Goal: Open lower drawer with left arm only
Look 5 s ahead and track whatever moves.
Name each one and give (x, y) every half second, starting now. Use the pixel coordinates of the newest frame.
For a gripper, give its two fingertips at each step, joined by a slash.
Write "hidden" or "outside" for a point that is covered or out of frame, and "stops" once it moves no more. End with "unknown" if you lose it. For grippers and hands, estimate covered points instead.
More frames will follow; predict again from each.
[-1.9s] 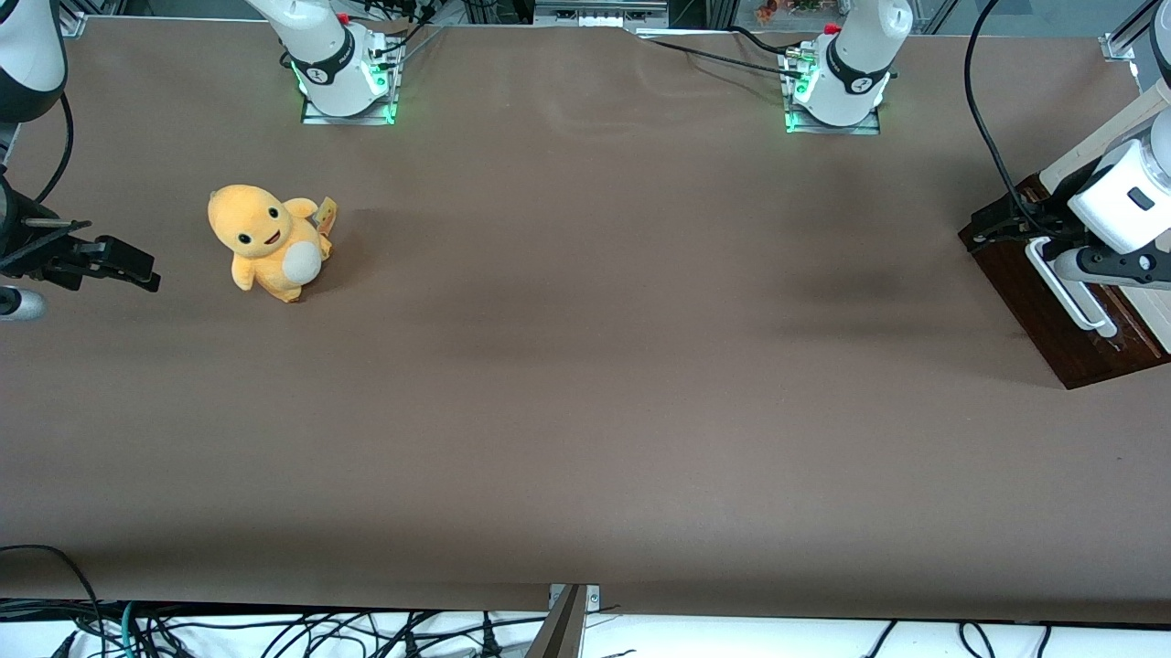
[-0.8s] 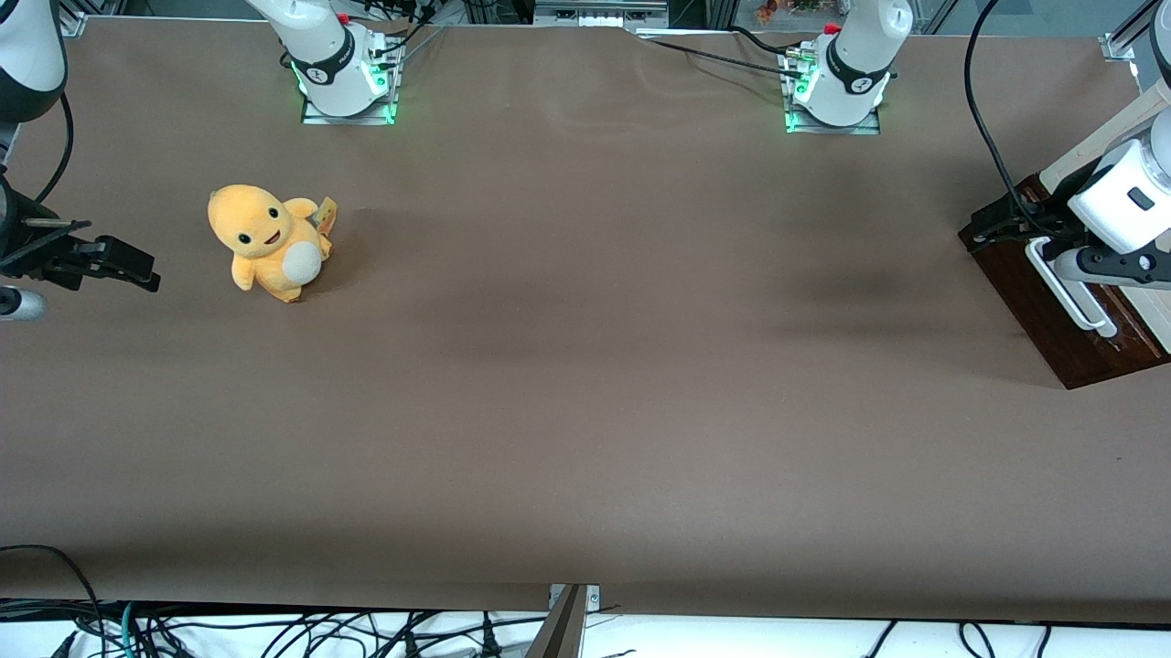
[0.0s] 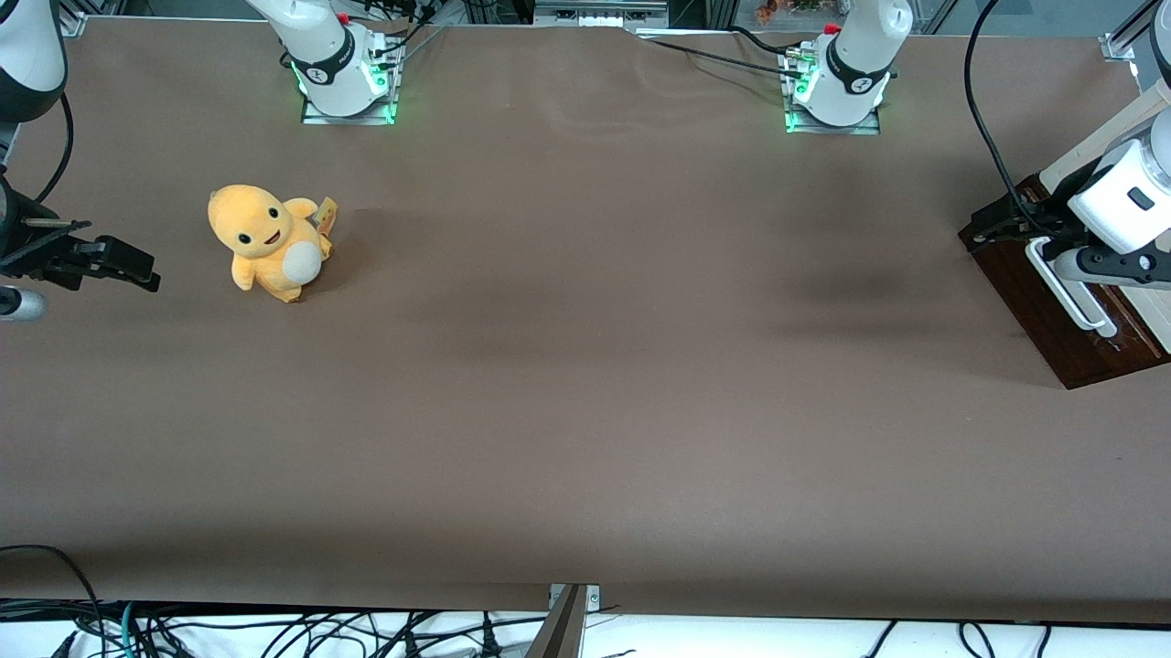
gripper: (970, 244)/(1040, 251) (970, 244)/(1040, 251) (970, 244)/(1040, 251) (946, 270)/(1010, 269) (963, 287)/(1031, 281) (983, 290)/(1050, 286) (1008, 294)/(1069, 298) (1039, 294)/(1097, 300) (1048, 294)/(1100, 299) (1070, 295)/(1088, 296) (1067, 298)/(1084, 299)

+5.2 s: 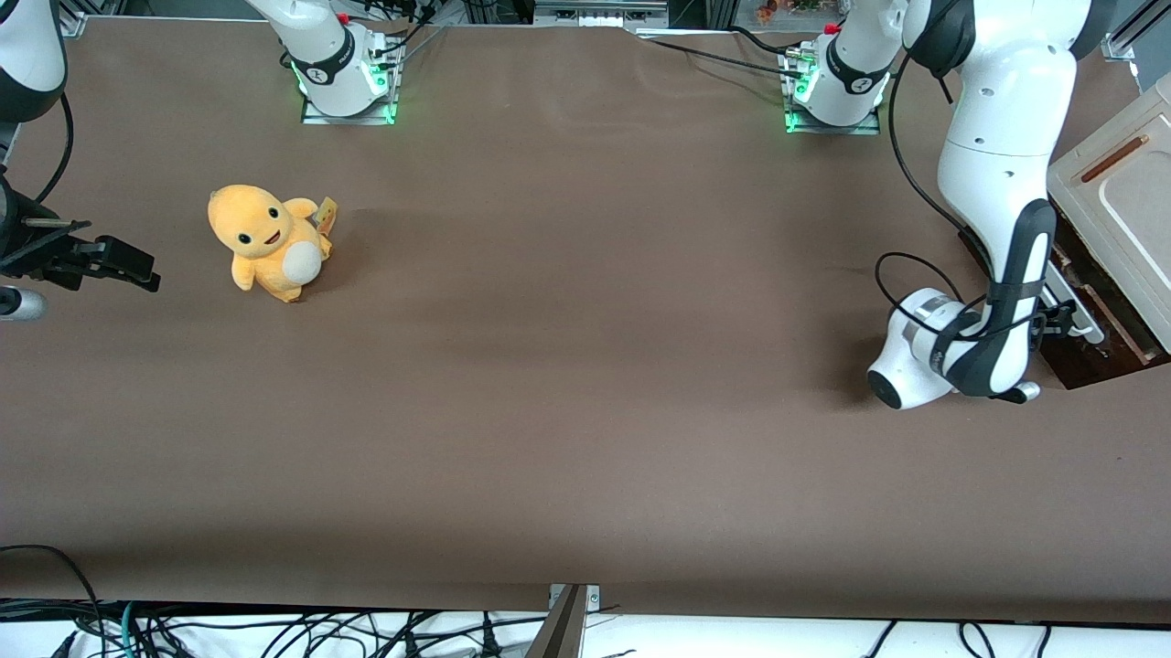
wooden lower drawer with white handle: (1116, 271) (1100, 277) (1090, 281) (1083, 283) (1076, 286) stops
gripper: (1059, 302)/(1075, 302) (1040, 311)/(1057, 311) (1032, 313)/(1049, 314) (1021, 317)/(1037, 317) (1015, 317)/(1031, 317) (1011, 319)/(1026, 319) (1009, 319)/(1025, 319) (981, 321)/(1021, 322) (956, 330)/(1013, 328) (915, 331)/(978, 324) (912, 349)/(973, 335)

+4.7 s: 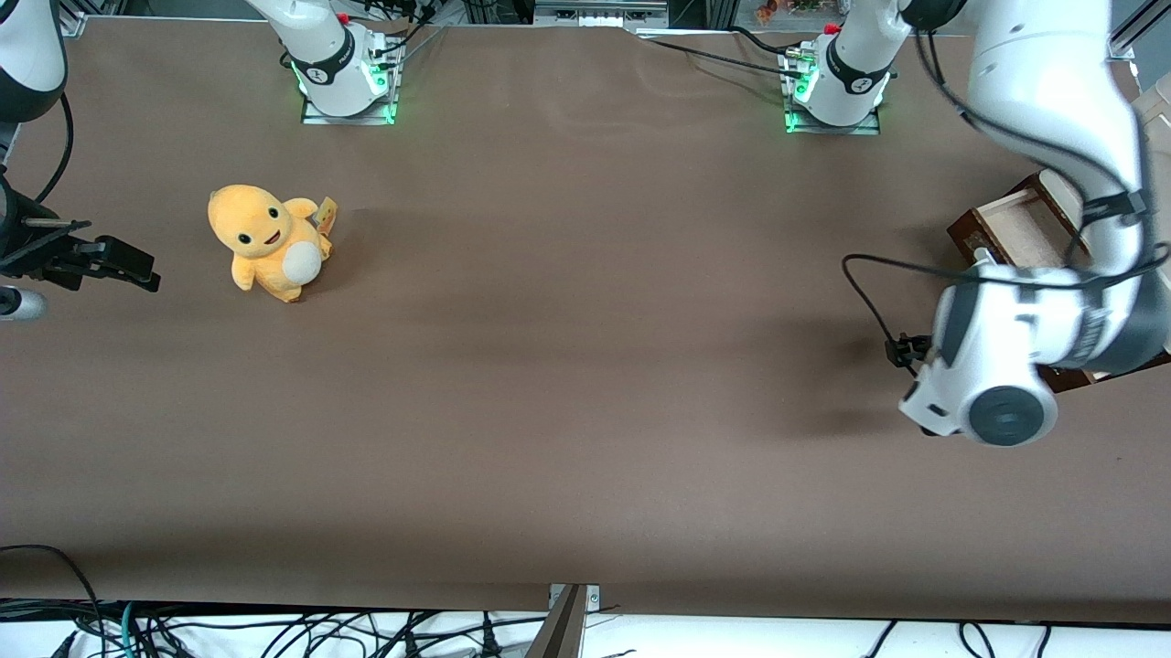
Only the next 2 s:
gripper: (905, 338)/(968, 327) (932, 350)/(994, 340) (965, 309)/(1031, 307) (987, 256)/(1059, 264) (994, 229)/(1068, 242)

